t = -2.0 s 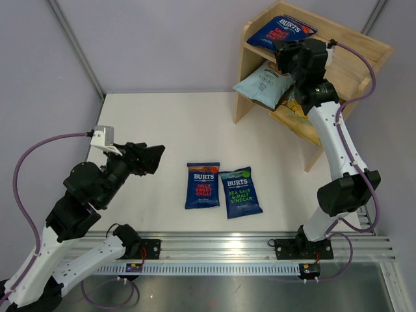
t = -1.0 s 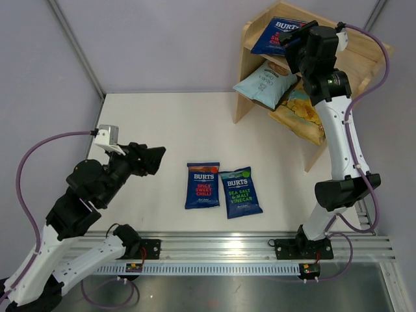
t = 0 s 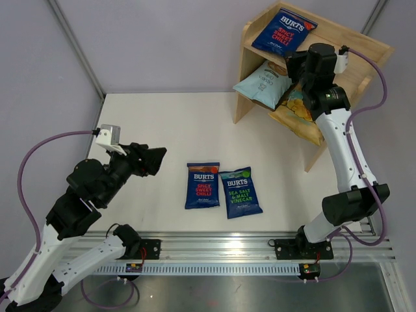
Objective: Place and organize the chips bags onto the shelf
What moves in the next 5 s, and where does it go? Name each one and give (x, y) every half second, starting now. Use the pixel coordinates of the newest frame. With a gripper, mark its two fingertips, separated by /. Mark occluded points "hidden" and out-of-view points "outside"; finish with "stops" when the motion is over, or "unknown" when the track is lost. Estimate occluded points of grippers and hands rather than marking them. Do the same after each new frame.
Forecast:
blue Burts spicy sweet chilli chips bag: (203, 186) (203, 186) (203, 186) (203, 186) (203, 186) (203, 186) (204, 188) (199, 179) (204, 162) (216, 154) (224, 153)
robot's left gripper: (148, 145)/(165, 148) (148, 145)/(165, 148) (148, 144)/(171, 147) (163, 152)/(186, 153) (176, 168)/(193, 165) (185, 174)/(197, 171) (190, 174)/(192, 174) (189, 163)/(189, 163) (192, 148)/(192, 148) (203, 141)/(203, 141) (210, 138)/(210, 138)
robot's right gripper: (287, 53)/(288, 57) (282, 45)/(282, 50) (289, 39)/(294, 59) (294, 61)/(313, 75) (262, 161)/(275, 159) (259, 177)/(268, 172) (256, 176)/(265, 174) (249, 171)/(255, 178) (228, 174)/(234, 177) (226, 172)/(230, 162) (227, 175)/(228, 166)

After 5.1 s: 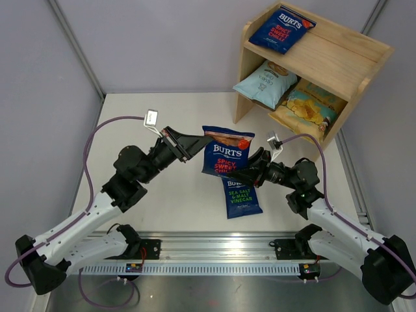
blue Burts spicy sweet chilli chips bag: (227, 153) (230, 147) (229, 142) (231, 138) (232, 131) (236, 131) (241, 129) (277, 78) (320, 26) (333, 25) (324, 32)
robot's left gripper: (210, 137)/(210, 137) (199, 130)/(213, 139) (218, 155)/(221, 166) (224, 158)/(224, 158) (226, 147)/(226, 147) (232, 147)/(233, 147) (228, 145)/(232, 148) (183, 139)/(199, 143) (152, 155)/(176, 159) (141, 167)/(167, 171) (140, 168)/(165, 173)
robot's right gripper: (227, 173)/(228, 169) (229, 169)/(229, 166) (228, 165)/(226, 164) (232, 169)/(230, 165) (237, 165)/(237, 161) (241, 158)/(241, 155) (244, 154)/(244, 153) (256, 117)/(258, 118) (304, 41)/(306, 45) (317, 39)/(318, 44) (312, 42)/(313, 47)

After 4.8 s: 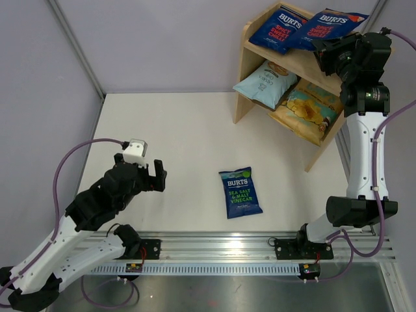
blue Burts spicy sweet chilli chips bag: (326, 31) (321, 35) (321, 38) (327, 37) (333, 43) (328, 42) (326, 48) (324, 52) (325, 54) (324, 55) (317, 51)
robot's right gripper: (314, 42)/(314, 47) (310, 48)/(311, 53) (312, 53)/(313, 58) (317, 50)/(317, 55) (324, 56)/(323, 61) (319, 53)/(319, 59) (321, 48)/(323, 62) (316, 58)/(325, 72) (318, 67)/(328, 78) (323, 74)/(327, 78) (315, 71)/(317, 73)

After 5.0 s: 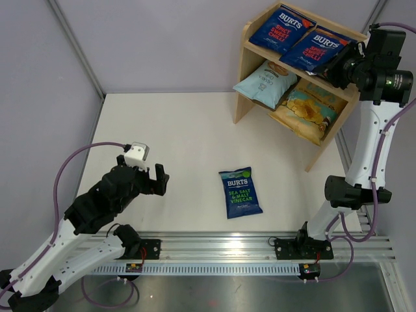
blue Burts sea salt and malt vinegar chips bag: (240, 193) (240, 193) (240, 193) (240, 193) (240, 193) (240, 193) (240, 193) (240, 193) (236, 193) (224, 177) (218, 157)
robot's left gripper: (144, 170)/(168, 175) (145, 170)/(169, 176) (145, 170)/(169, 176) (149, 169)/(173, 174) (183, 171)/(204, 173) (205, 175)/(223, 173) (212, 183)/(230, 180) (223, 180)/(233, 178) (223, 179)/(223, 179) (219, 164)/(219, 164) (207, 146)/(207, 146)
robot's right gripper: (315, 71)/(317, 73) (319, 68)/(321, 71) (321, 60)/(330, 70) (326, 64)/(340, 76) (321, 77)/(343, 91) (283, 135)/(296, 139) (274, 162)/(287, 162) (271, 169)/(284, 170) (265, 173)/(276, 175) (260, 170)/(263, 177) (244, 179)/(247, 174)

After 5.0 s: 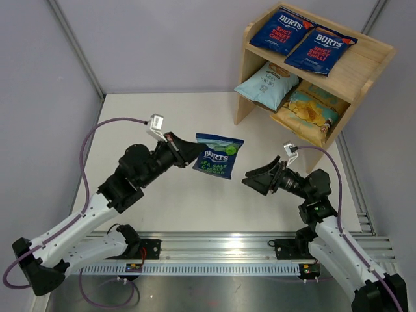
blue Burts sea salt and malt vinegar chips bag: (218, 156) (222, 148) (227, 148) (227, 145) (222, 133) (245, 96) (307, 44) (349, 46) (352, 58) (355, 61) (355, 61)
robot's left gripper: (205, 145)/(205, 145) (205, 138)/(205, 138) (210, 137)/(210, 137) (205, 136)/(206, 135) (194, 131)/(209, 131) (163, 134)/(185, 134) (162, 142)/(186, 147) (142, 153)/(167, 159) (148, 163)/(173, 172) stops
robot's right gripper: (243, 180)/(246, 173) (235, 183)/(238, 169) (235, 169)/(237, 161) (238, 167)/(239, 164) (235, 159)/(236, 157) (244, 130)/(245, 130) (298, 66)/(298, 69) (337, 58)/(335, 63) (343, 67)/(340, 72) (347, 72)/(343, 77) (346, 74)/(342, 79)

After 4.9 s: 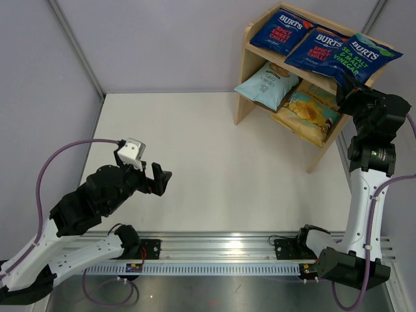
blue Burts sea salt and malt vinegar chips bag: (357, 60) (351, 63) (347, 66) (345, 67) (355, 60) (358, 58) (351, 56) (350, 64) (346, 72) stops
robot's right gripper: (345, 74)/(341, 78) (349, 72)/(343, 78) (348, 68)/(335, 85) (341, 82)/(337, 87) (351, 74)/(347, 78) (353, 75)/(349, 78) (345, 67)/(341, 71) (356, 76)/(351, 78) (358, 80)/(344, 92) (345, 83)/(335, 93) (341, 84)/(338, 87)

